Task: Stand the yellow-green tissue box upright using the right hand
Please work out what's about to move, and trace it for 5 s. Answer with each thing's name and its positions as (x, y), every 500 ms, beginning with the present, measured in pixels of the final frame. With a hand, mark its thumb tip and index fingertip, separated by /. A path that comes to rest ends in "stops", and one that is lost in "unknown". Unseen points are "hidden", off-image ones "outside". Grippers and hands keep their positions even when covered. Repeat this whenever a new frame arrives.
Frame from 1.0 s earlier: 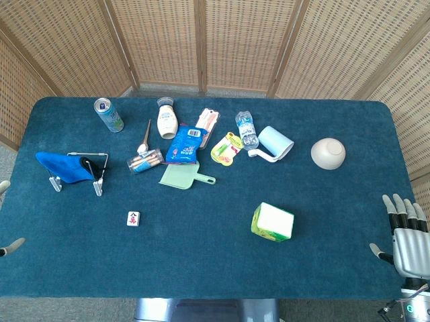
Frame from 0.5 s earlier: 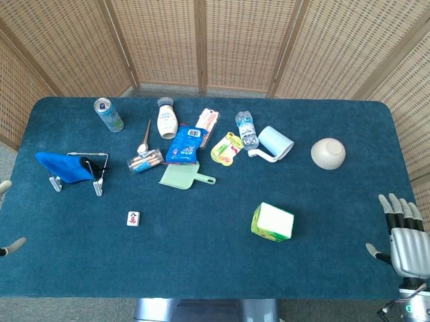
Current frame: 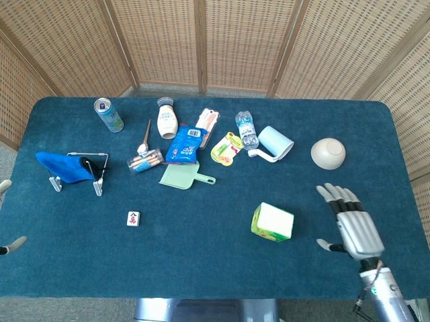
yellow-green tissue box: (272, 222) (272, 222) (272, 222) (272, 222) (271, 226) (258, 222) (241, 217) (239, 215) (249, 218) (267, 223) (282, 224)
left robot hand: (26, 238)/(10, 182) (26, 237)/(11, 181) (27, 237)/(12, 180) (24, 236)/(8, 180) (25, 237)/(9, 180) (26, 237)/(11, 181) (30, 238)/(16, 183) (32, 239)/(19, 183) (34, 240)/(23, 184) stops
right robot hand: (318, 241)/(318, 187) (281, 237)/(272, 184) (261, 240)/(249, 189) (257, 235)/(246, 190) (259, 230)/(252, 212) (249, 228)/(243, 212) (237, 224)/(232, 210) (237, 224)/(232, 210) (254, 222)/(237, 201) (269, 234)/(250, 202) (278, 246)/(262, 204)

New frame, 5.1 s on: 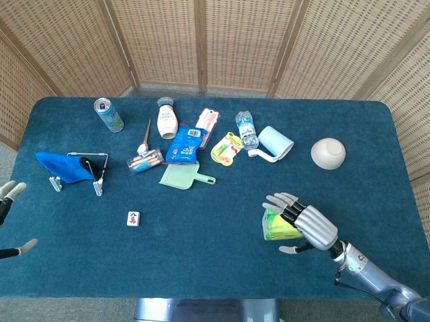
yellow-green tissue box: (284, 223) (284, 223) (285, 222) (286, 219) (282, 216) (268, 216) (261, 219) (271, 223) (286, 224) (290, 224) (290, 224)
right robot hand: (280, 248)/(263, 205) (278, 246)/(261, 202) (277, 234)/(263, 201) (278, 227)/(265, 204) (278, 226)/(262, 204) (270, 223)/(257, 198) (270, 222)/(261, 195) (285, 226)/(277, 200) (301, 227)/(296, 204) (316, 222)/(314, 191) (341, 221)/(346, 182)

